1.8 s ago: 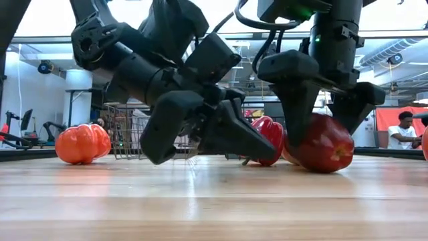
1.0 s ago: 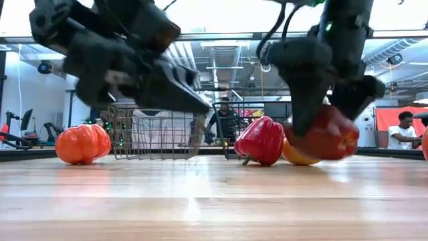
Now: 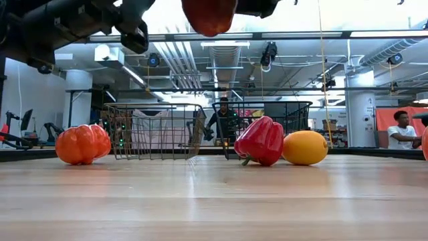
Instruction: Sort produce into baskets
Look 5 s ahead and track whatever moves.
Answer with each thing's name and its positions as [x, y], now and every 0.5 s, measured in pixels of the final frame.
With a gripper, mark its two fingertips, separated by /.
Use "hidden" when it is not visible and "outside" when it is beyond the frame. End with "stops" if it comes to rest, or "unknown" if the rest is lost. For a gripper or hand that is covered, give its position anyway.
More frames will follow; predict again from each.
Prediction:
red apple: [209, 6] [207, 13] [204, 19] [202, 24] [203, 26] [203, 28] [204, 28] [203, 29] [205, 31] [206, 37] [202, 37]
robot's left gripper: outside outside [200, 1]/outside [214, 9]/outside [213, 9]/outside [213, 11]/outside [214, 13]/outside [214, 12]/outside [214, 14]/outside [214, 23]/[208, 4] [209, 26]/[207, 9]
robot's right gripper: outside/[205, 11] [188, 3]/[200, 20] [187, 10]/[200, 25] [188, 15]/[201, 29] [188, 15]/[201, 30] [188, 15]/[202, 34] [188, 13]/[200, 33] [188, 12]/[199, 33] [190, 20]/[200, 40] [194, 14]/[206, 34] outside/[228, 20]

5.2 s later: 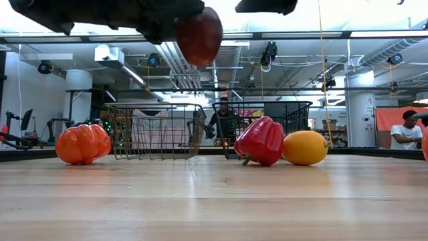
red apple: [199, 35] [185, 62] [173, 89] [173, 110] [168, 114] [163, 118] [160, 123] [158, 123] [153, 128] [148, 133] [148, 134]
robot's left gripper: [202, 22]/[202, 8] [180, 46]/[186, 41] [176, 84]/[184, 81] [169, 110]/[179, 107] [157, 115]/[168, 112] [162, 114]/[175, 110] [165, 118]/[174, 118] [172, 119]/[167, 120] [168, 125]/[162, 125] [164, 130]/[158, 132] [164, 131]/[155, 133]
robot's right gripper: outside/[235, 9] outside/[235, 15] outside/[234, 18] [231, 11]/[238, 30] [231, 11]/[238, 30] [231, 12]/[238, 30] [235, 19]/[241, 35] stops

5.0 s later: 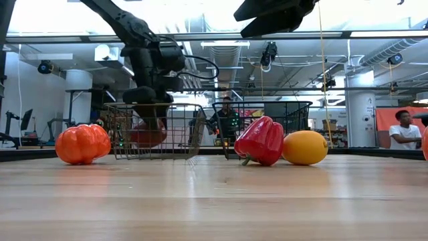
red apple: [148, 134] [149, 136] [150, 133] [146, 127] [155, 122] [160, 130] [163, 137] [166, 139] [169, 142] stops
robot's left gripper: [164, 132]/[155, 134] [166, 134]/[157, 136] [162, 130]/[156, 130] [163, 128]/[155, 126] [175, 111]/[167, 113] [176, 131]/[169, 133] [177, 134]/[169, 136] [177, 129]/[171, 131] [171, 108]/[167, 102] [161, 59]/[151, 45] [144, 19]/[138, 9]
robot's right gripper: [235, 19]/[241, 36] [235, 19]/[241, 36] [235, 20]/[241, 36] [235, 20]/[241, 36] [235, 19]/[242, 36] [236, 22]/[242, 38] [237, 24]/[243, 39] [237, 24]/[243, 39] [237, 23]/[243, 39] [242, 6]/[239, 34] outside/[241, 28]

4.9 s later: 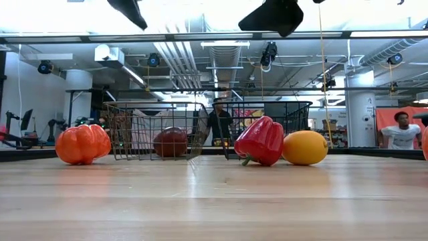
red bell pepper: [260, 141] [260, 141] [260, 141] [260, 141] [260, 141] [259, 141] [258, 141] [259, 141] [259, 141] [256, 141] [246, 122]
robot's left gripper: [146, 28]/[139, 18] [133, 26]/[131, 16] [134, 37]/[133, 34] stops
robot's right gripper: outside/[240, 26] outside/[241, 29] [273, 58]/[265, 60] [277, 101]/[268, 97] [278, 132]/[266, 120] [275, 134]/[264, 124] [270, 133]/[260, 123] [270, 132]/[260, 122] [266, 132]/[258, 125] [265, 139]/[258, 133] [254, 114]/[249, 113]

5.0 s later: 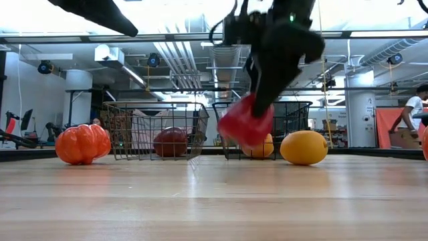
red bell pepper: [246, 122] [210, 45] [230, 63] [251, 101] [252, 114] [249, 120] [248, 123] [247, 125] [245, 129] [239, 143] [239, 143]
robot's right gripper: [254, 114]/[249, 113] [209, 26]/[211, 31] [231, 61]/[241, 60] [252, 100]/[263, 100] [252, 110]/[263, 109] [247, 116]/[257, 115] [245, 122]/[254, 121] [245, 122]/[254, 121] [244, 123]/[256, 121] [244, 123]/[256, 121] [243, 107]/[255, 106]

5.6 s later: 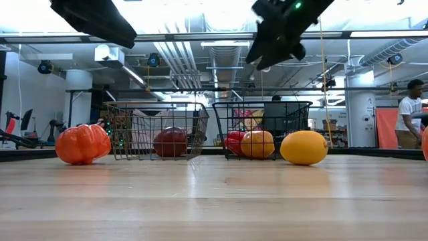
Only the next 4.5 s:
yellow lemon: [304, 147] [304, 147] [304, 147] [303, 147] [302, 147] [301, 147] [294, 138] [261, 101] [227, 63] [194, 26]
robot's left gripper: [133, 46]/[135, 39] [133, 46]/[135, 38] [134, 45]/[136, 38] [135, 45]/[136, 38] [134, 50]/[135, 44] [134, 50]/[135, 44] [147, 39]/[137, 24] [158, 46]/[147, 28] [167, 22]/outside [196, 25]/[192, 5]
robot's right gripper: [247, 62]/[257, 69] [297, 75]/[306, 85] [313, 110]/[326, 115] [311, 147]/[324, 142] [305, 155]/[318, 148] [305, 154]/[315, 150] [300, 143]/[307, 142] [213, 47]/[216, 63] [200, 35]/[202, 48] [200, 36]/[202, 48]

